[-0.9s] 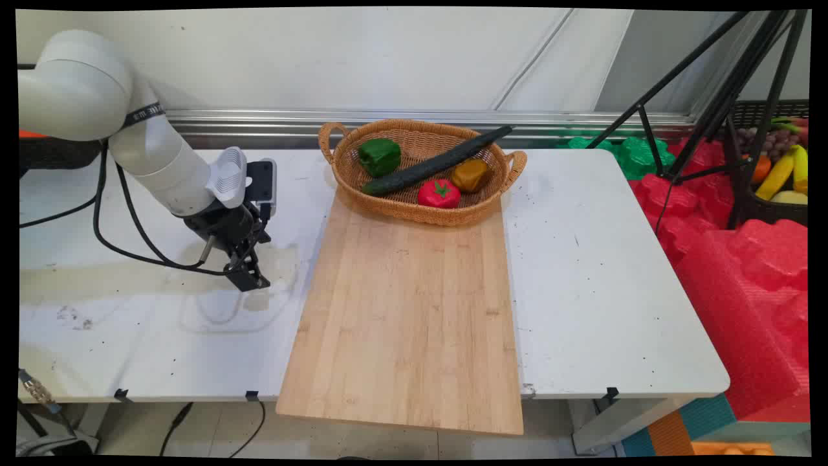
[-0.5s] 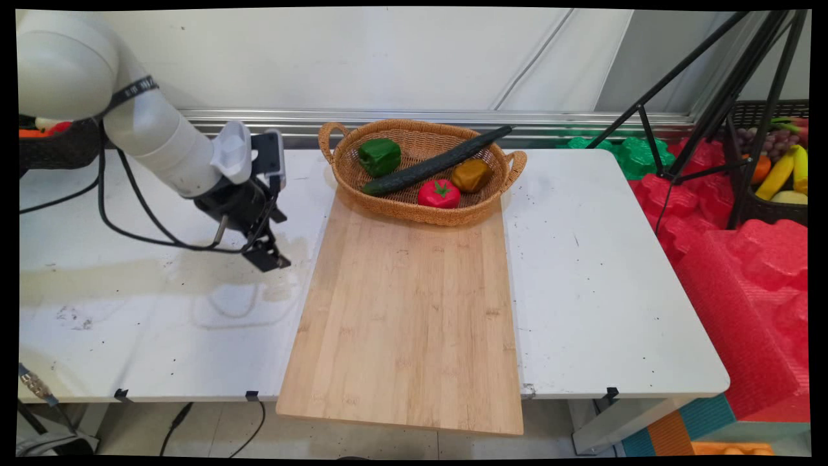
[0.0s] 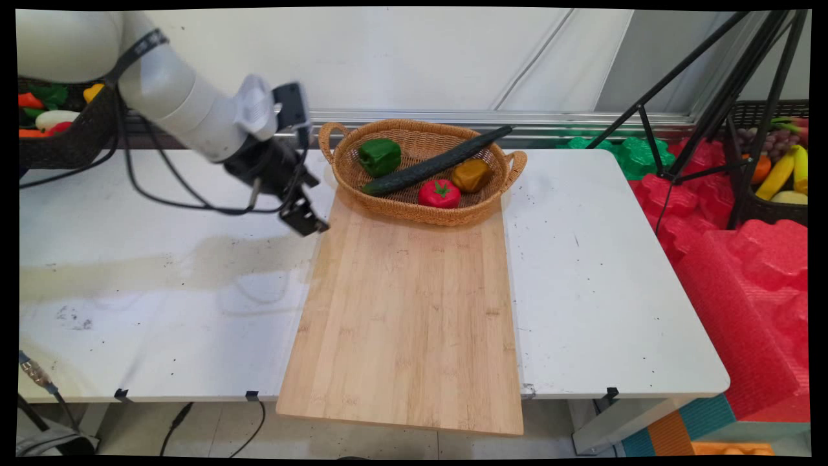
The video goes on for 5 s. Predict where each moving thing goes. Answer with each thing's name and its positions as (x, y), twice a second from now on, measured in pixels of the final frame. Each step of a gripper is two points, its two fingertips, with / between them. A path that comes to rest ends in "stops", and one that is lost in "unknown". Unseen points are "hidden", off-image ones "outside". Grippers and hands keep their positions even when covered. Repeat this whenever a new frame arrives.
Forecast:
yellow bell pepper: (471, 175) (471, 175) (471, 175) (471, 175) (471, 175) (472, 175) (473, 175) (475, 161) (473, 151) (464, 181) (449, 233)
black robot gripper: (323, 229)/(317, 183) (383, 179)/(373, 135) (433, 161)/(418, 121) (459, 166)/(447, 130) (475, 180)/(466, 146) (482, 189)/(472, 155) (483, 188)/(476, 163) (479, 176)/(474, 151) (472, 173)/(469, 143) (454, 203)/(457, 171) (432, 256)/(440, 223)

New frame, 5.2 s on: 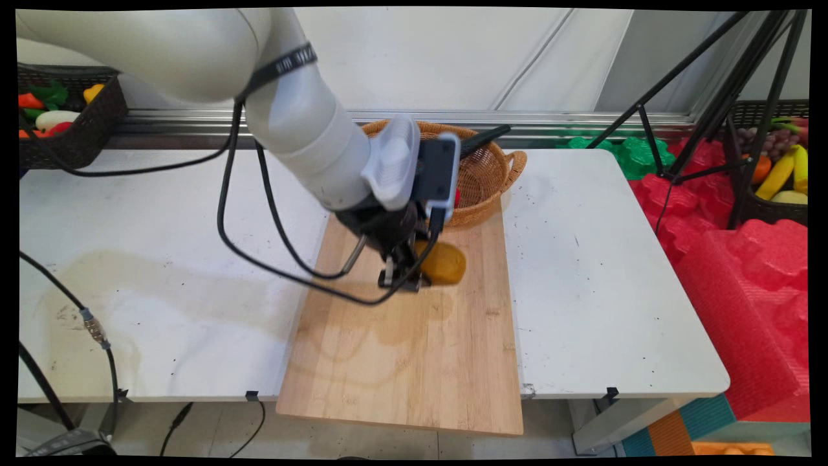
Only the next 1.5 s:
yellow bell pepper: (440, 263) (440, 304) (448, 322) (453, 331)
black robot gripper: (420, 285)/(431, 252) (419, 321)/(430, 291) (428, 338)/(439, 309) (431, 355)/(449, 311)

